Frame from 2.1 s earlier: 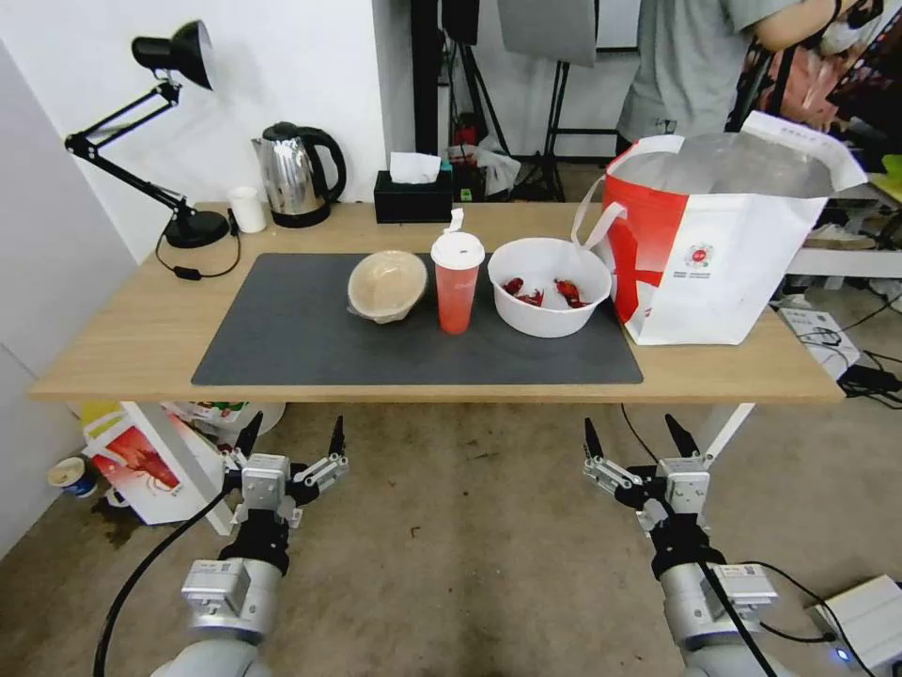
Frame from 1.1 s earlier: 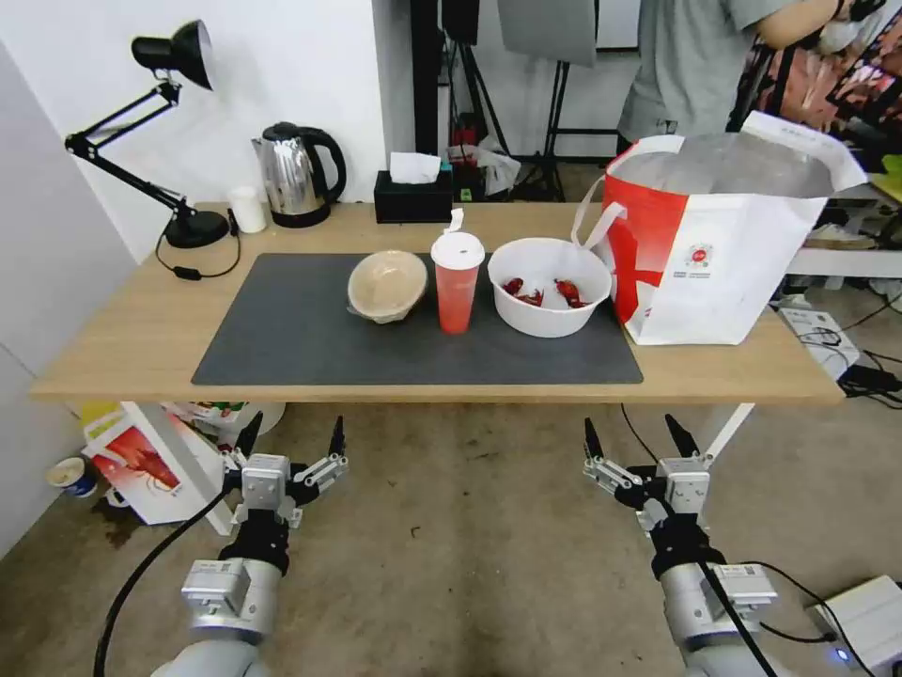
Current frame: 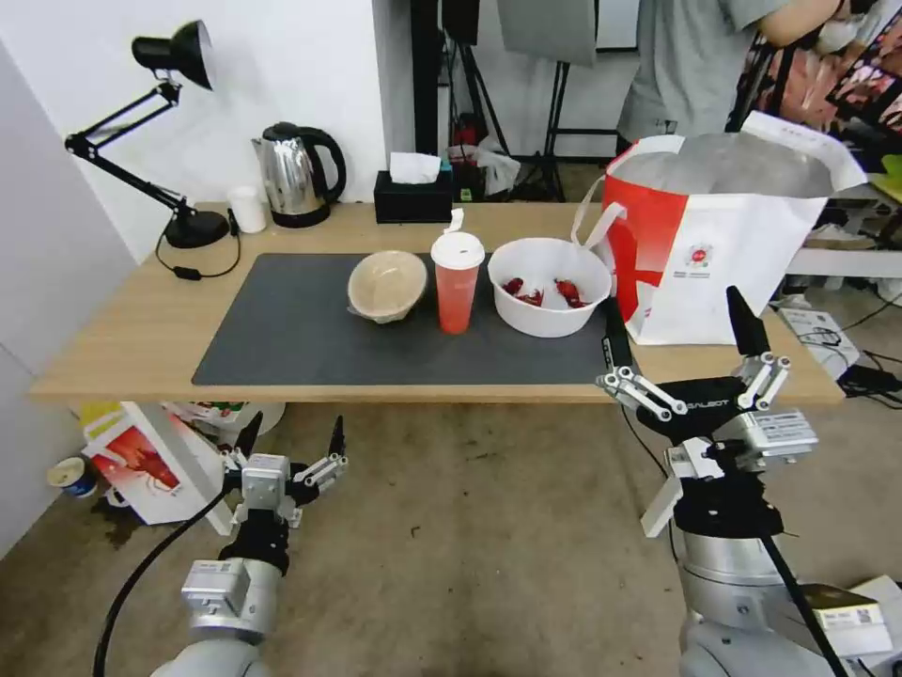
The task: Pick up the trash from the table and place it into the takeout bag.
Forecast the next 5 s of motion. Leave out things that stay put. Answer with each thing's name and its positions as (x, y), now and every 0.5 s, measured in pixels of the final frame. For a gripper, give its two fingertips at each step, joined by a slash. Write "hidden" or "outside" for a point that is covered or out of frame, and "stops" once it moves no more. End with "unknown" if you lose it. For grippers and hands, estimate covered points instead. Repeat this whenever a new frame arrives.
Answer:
robot's right gripper: (730, 288)/(614, 298) (695, 298)/(590, 316) (670, 305)/(575, 332) (678, 263)/(590, 303) (649, 234)/(567, 288) (656, 174)/(585, 241) (613, 217)/(569, 290) (595, 264)/(570, 337) (610, 246)/(589, 314) (633, 225)/(608, 289) (607, 246)/(589, 310)

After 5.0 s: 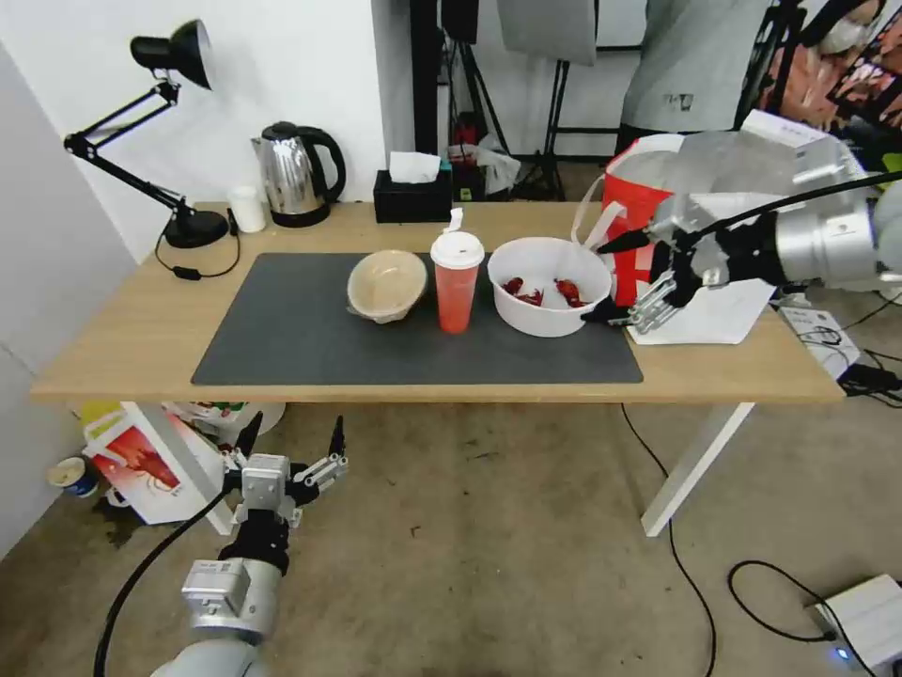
robot's right gripper: (607, 246)/(589, 310) (559, 274)/(547, 336) (540, 263)/(532, 323) (542, 263)/(534, 320) (550, 269)/(542, 322) (559, 270)/(552, 318) (541, 285)/(535, 330) (536, 288)/(530, 331) (541, 285)/(535, 328) (539, 303)/(536, 329) (541, 313)/(540, 318)

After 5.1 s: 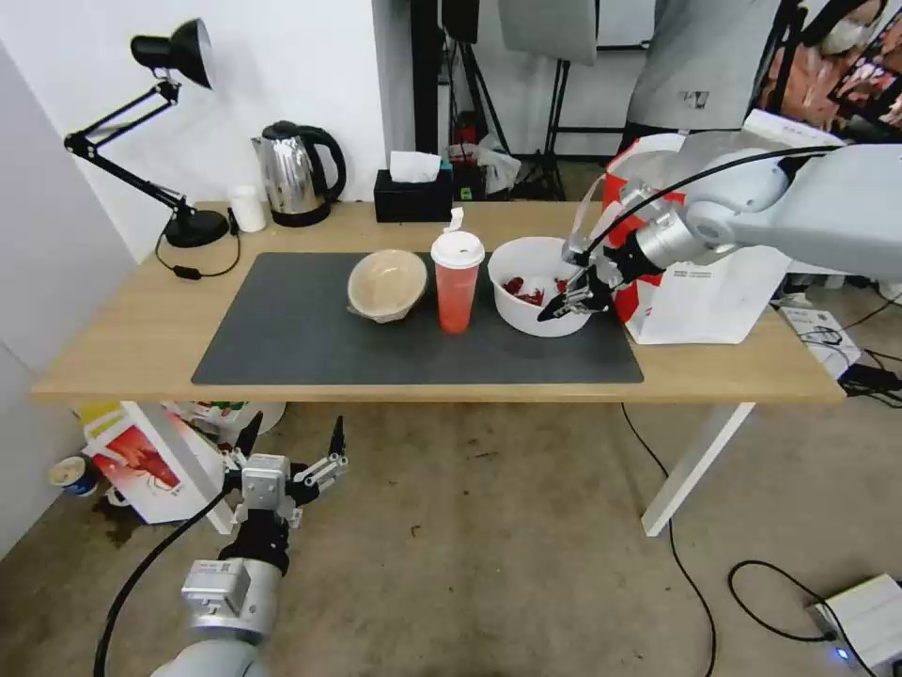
robot's right gripper: (541, 316)/(541, 316) (545, 316)/(545, 316) (553, 287)/(552, 295) (555, 274)/(551, 305) (548, 267)/(542, 308) (547, 281)/(542, 320) (540, 302)/(535, 340) (535, 309)/(532, 332) (535, 307)/(535, 310) stops

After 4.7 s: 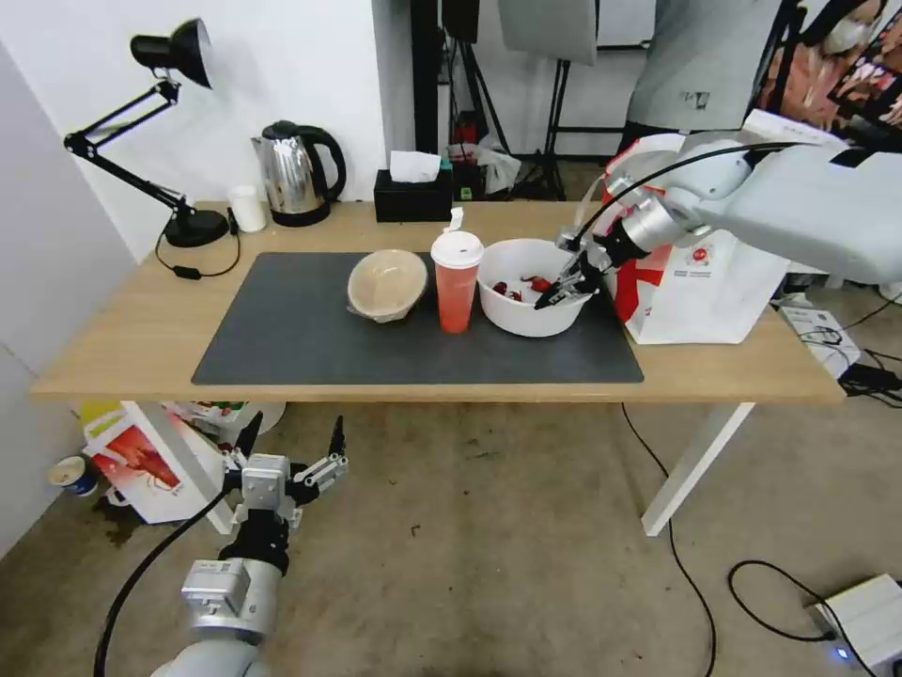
white plastic bowl with crayfish scraps: (534, 288) (535, 289) (535, 290) (536, 291) (535, 291) (538, 290) (548, 288) (559, 282) (571, 257) (562, 230) (540, 202)
robot's right gripper: (538, 305)/(538, 305) (544, 310)/(543, 316) (543, 307)/(541, 334) (542, 301)/(539, 337) (533, 317)/(531, 336) (534, 329)/(534, 329) (540, 316)/(540, 316) (552, 300)/(552, 300) (567, 269)/(567, 269) (558, 248)/(558, 248) (534, 218)/(534, 218)

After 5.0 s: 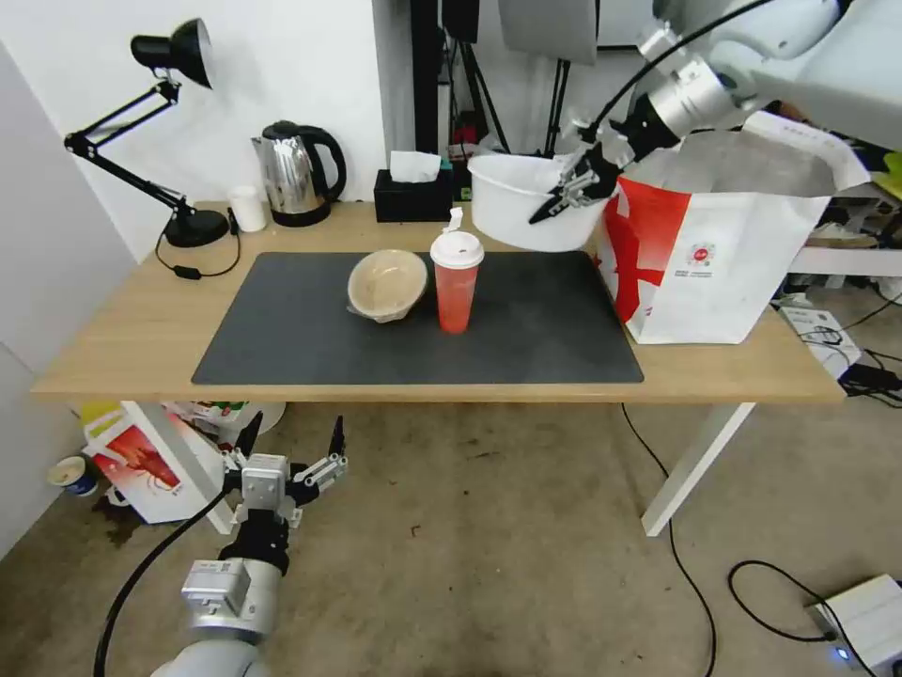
white plastic bowl with crayfish scraps: (540, 202) (523, 176) (527, 138) (578, 134) (629, 131) (679, 127) (709, 136) (721, 140) (707, 148) (699, 167) (697, 168)
robot's right gripper: (534, 218)/(534, 218) (517, 192)/(517, 192) (524, 155)/(524, 155) (546, 122)/(546, 122) (607, 120)/(607, 120) (668, 145)/(668, 146) (703, 160)/(703, 160) (717, 167)/(716, 167) (697, 166)/(694, 175) (688, 114)/(676, 153) (703, 78)/(685, 138)

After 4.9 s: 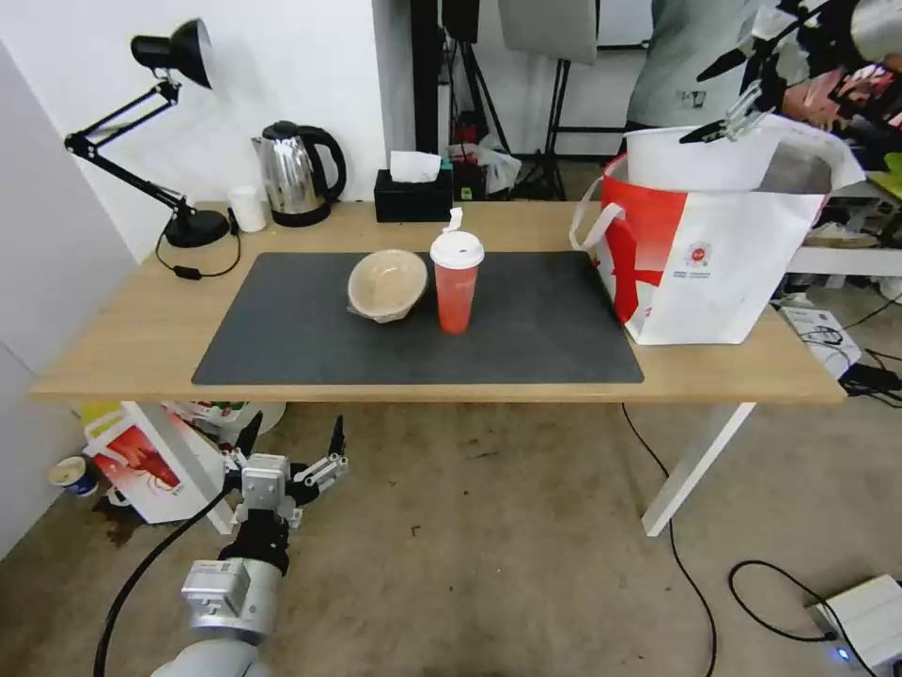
white plastic bowl with crayfish scraps: (698, 168) (697, 168) (696, 167) (695, 166) (688, 183) (674, 216) stops
robot's right gripper: (700, 79)/(682, 138) (699, 68)/(677, 130) (675, 130)/(653, 186) (684, 188)/(664, 228) (704, 156)/(674, 198) (674, 145)/(646, 191) (628, 193)/(605, 242) (647, 177)/(610, 222) (647, 194)/(605, 236) (693, 213)/(628, 251) (730, 263)/(643, 285)

